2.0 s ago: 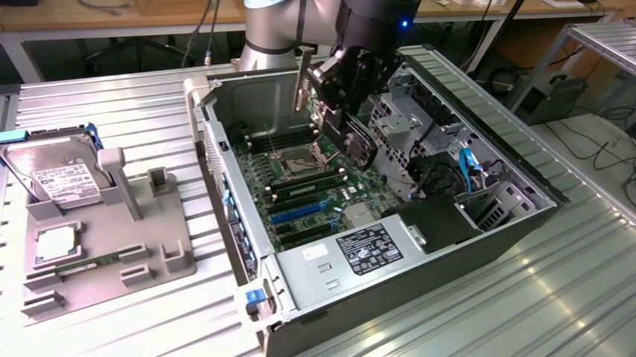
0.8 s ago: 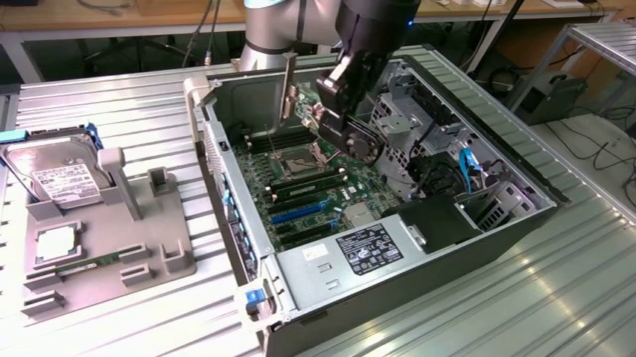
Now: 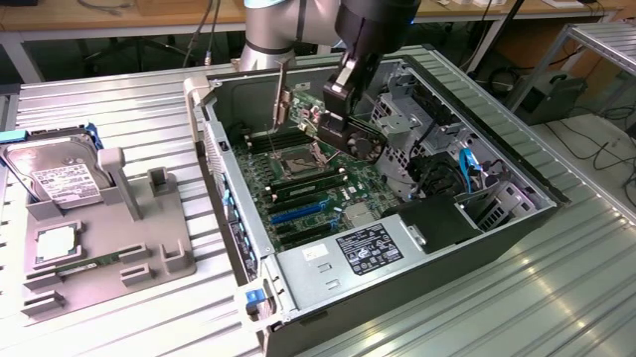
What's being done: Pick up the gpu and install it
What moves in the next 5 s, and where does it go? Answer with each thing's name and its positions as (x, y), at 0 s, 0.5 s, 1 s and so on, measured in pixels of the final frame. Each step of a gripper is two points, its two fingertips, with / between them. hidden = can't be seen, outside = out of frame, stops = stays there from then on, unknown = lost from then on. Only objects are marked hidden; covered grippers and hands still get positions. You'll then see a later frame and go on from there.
graphics card: (331, 124) (329, 126) (328, 128) (327, 129) (326, 131) (325, 133) (324, 136) (324, 140) (323, 143) (318, 148) (314, 154)
gripper: (342, 121)/(337, 128) (341, 122)/(338, 129) (340, 122)/(338, 130) (339, 123)/(338, 131) (339, 125)/(338, 133) (337, 126)/(339, 135) (336, 128)/(339, 137) (336, 130)/(339, 138) (335, 132)/(340, 141) (330, 137)/(335, 145) (324, 142)/(329, 150)

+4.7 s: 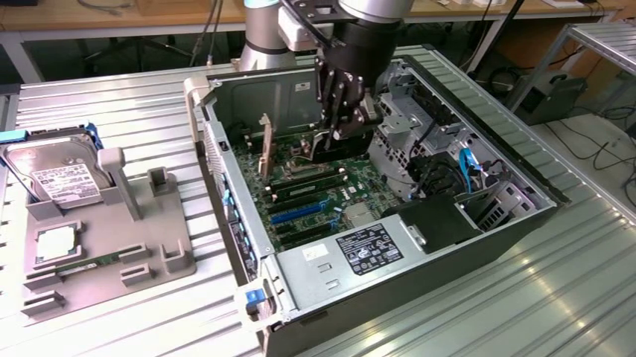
graphics card: (316, 150) (312, 157) (310, 165) (310, 173) (309, 178) (308, 182) (306, 186) (305, 190) (304, 193) (302, 196) (301, 199)
gripper: (326, 139)/(332, 147) (322, 144)/(327, 153) (321, 151)/(326, 159) (321, 160)/(326, 168) (320, 167)/(324, 176) (318, 171)/(323, 180) (316, 175)/(320, 184) (313, 178)/(318, 186) (311, 182)/(315, 191) (308, 187)/(312, 196) (307, 191)/(311, 199)

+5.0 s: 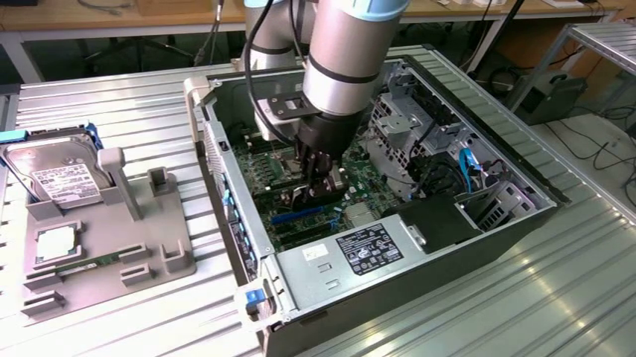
gripper: (307, 191)/(311, 199) (306, 190)/(310, 199) (305, 191)/(309, 199) (304, 191)/(309, 200) (304, 192)/(308, 200) (303, 193)/(307, 201) (300, 194)/(304, 202) (300, 197)/(304, 205) (300, 190)/(306, 203) (304, 183)/(306, 186) (305, 184)/(305, 184)

